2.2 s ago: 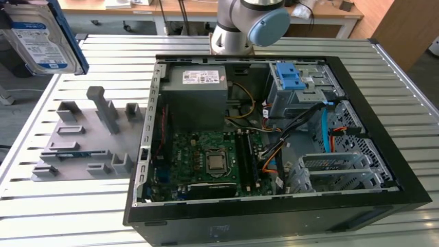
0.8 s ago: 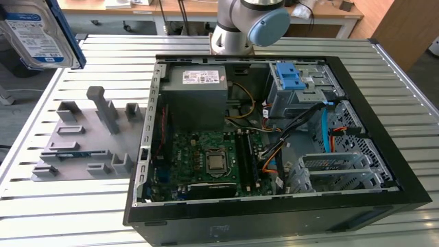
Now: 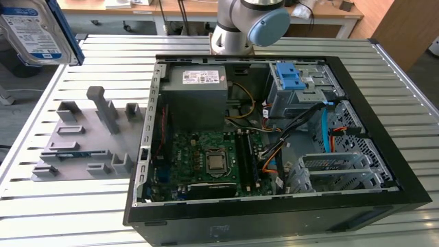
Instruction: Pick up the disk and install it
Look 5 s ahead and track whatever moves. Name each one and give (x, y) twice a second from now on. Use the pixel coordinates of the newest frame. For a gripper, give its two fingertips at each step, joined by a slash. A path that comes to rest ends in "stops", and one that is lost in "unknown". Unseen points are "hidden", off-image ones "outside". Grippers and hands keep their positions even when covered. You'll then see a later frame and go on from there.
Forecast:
hard disk in blue caddy: (32, 27) (30, 23) (28, 20) (26, 17) (24, 14) (22, 10) (19, 6) stops
gripper: (5, 6)/outside (2, 2)/outside outside outside outside outside outside stops

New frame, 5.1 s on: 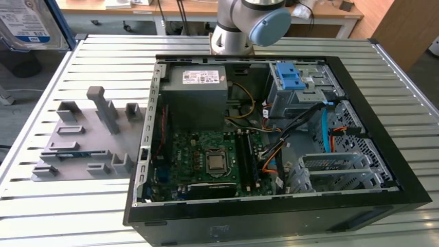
hard disk in blue caddy: (17, 7) (19, 9) (20, 11) (21, 13) (22, 15) (21, 18) (21, 21) (21, 24) (22, 26) (23, 28) (24, 31)

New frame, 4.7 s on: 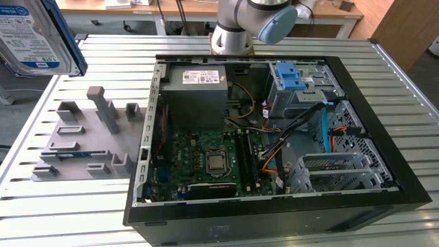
hard disk in blue caddy: (23, 29) (25, 31) (27, 33) (28, 34) (28, 34) (25, 39) (23, 42) (23, 43) (22, 44) (21, 46) (19, 49)

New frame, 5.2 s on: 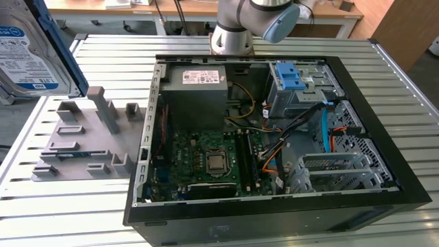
hard disk in blue caddy: (19, 51) (20, 52) (22, 52) (26, 52) (31, 53) (37, 52) (43, 52) (51, 52) (56, 52) (62, 52) (69, 52)
gripper: outside outside outside outside outside outside (5, 26)/outside (12, 26)/(1, 39) (19, 26)/(9, 39) (26, 26)/(16, 39) (33, 26)/(23, 39)

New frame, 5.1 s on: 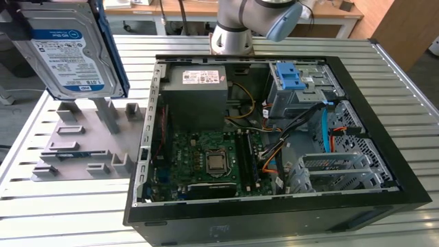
hard disk in blue caddy: (70, 52) (76, 52) (82, 52) (88, 52) (94, 52) (99, 52) (106, 51) (111, 51) (116, 51) (122, 51) (128, 51)
gripper: (34, 26)/(24, 39) (40, 27)/(31, 39) (46, 27)/(38, 39) (53, 27)/(44, 39) (59, 27)/(51, 39) (65, 27)/(58, 39) (71, 27)/(65, 39) (78, 27)/(71, 39) (84, 27)/(77, 40) (90, 27)/(84, 40) (96, 27)/(90, 40)

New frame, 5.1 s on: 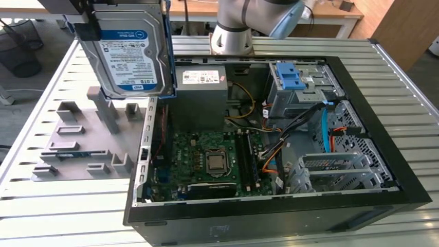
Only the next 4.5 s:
hard disk in blue caddy: (130, 51) (134, 51) (140, 51) (145, 51) (150, 51) (154, 51) (158, 51) (162, 51) (167, 51) (171, 51)
gripper: (97, 27)/(92, 40) (103, 27)/(98, 40) (108, 27)/(104, 40) (113, 27)/(109, 40) (119, 27)/(115, 40) (124, 27)/(120, 40) (129, 27)/(125, 40) (133, 27)/(130, 40) (137, 27)/(135, 40) (142, 28)/(140, 40)

